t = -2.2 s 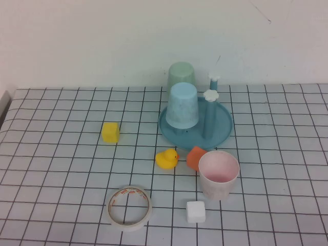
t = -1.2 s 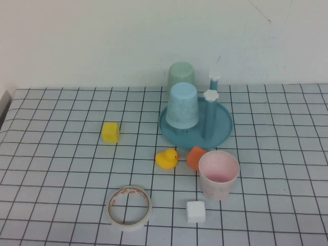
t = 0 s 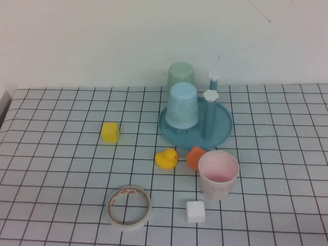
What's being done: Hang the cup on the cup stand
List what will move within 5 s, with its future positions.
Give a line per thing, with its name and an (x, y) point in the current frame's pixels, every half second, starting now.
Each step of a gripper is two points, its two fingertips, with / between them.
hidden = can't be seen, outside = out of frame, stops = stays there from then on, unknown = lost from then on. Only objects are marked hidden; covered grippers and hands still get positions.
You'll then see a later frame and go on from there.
pink cup: (218, 175) (218, 175) (218, 175) (218, 175) (218, 176) (214, 156) (203, 97) (171, 89) (170, 111) (200, 95) (197, 68)
robot's left gripper: outside (73, 143)/(73, 143) (167, 142)/(167, 142) (195, 139)/(218, 155) (195, 163)/(218, 175) (207, 166)/(207, 166) (191, 67)/(191, 68) (137, 64)/(137, 64) (151, 74)/(152, 75) (192, 77)/(192, 78) (171, 36)/(172, 36)
robot's right gripper: outside outside outside outside outside outside outside outside outside outside (318, 141)/(312, 169)

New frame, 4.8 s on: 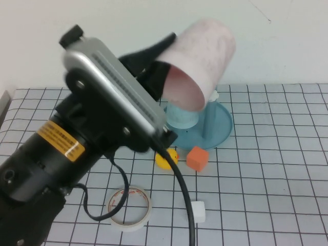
pink cup: (196, 65) (199, 72) (201, 71) (200, 70) (198, 70) (209, 78) (218, 71) (223, 79) (220, 75) (217, 71) (216, 71)
robot's left gripper: (173, 37)/(174, 38) (179, 47)/(179, 47) (180, 44)/(181, 45) (181, 46)/(181, 47) (181, 46)/(181, 47) (193, 55)/(193, 55) (196, 47)/(197, 47) (204, 53)/(205, 54) (198, 48)/(198, 49) stops
robot's right gripper: outside (284, 71)/(276, 106) (246, 34)/(247, 67) (234, 42)/(239, 73) (236, 40)/(241, 72) (231, 30)/(236, 66) (220, 34)/(227, 70) (221, 34)/(228, 69) (221, 35)/(228, 69) (222, 37)/(228, 66) (222, 37)/(228, 66)

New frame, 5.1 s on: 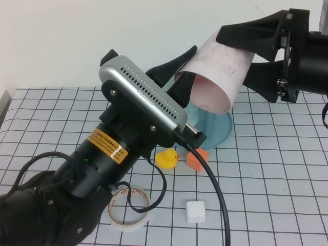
pink cup: (216, 71) (220, 65) (226, 53) (233, 42) (233, 39) (228, 43) (221, 53) (216, 68) (216, 87) (214, 90) (214, 91)
robot's left gripper: (196, 49)/(199, 52) (183, 45)/(210, 68) (154, 124)/(176, 147) (75, 241)/(78, 244) outside outside outside outside outside outside outside
robot's right gripper: (222, 37)/(228, 66) (229, 35)/(239, 58) (247, 12)/(272, 3) (231, 32)/(255, 17) (222, 40)/(244, 27) (218, 36)/(239, 24) (210, 47)/(230, 37) (201, 55)/(223, 44) (204, 35)/(217, 33) outside outside

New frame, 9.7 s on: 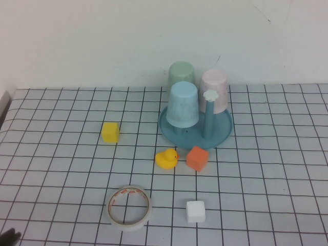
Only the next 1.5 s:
robot's left gripper: (14, 238)/(14, 238) outside outside outside

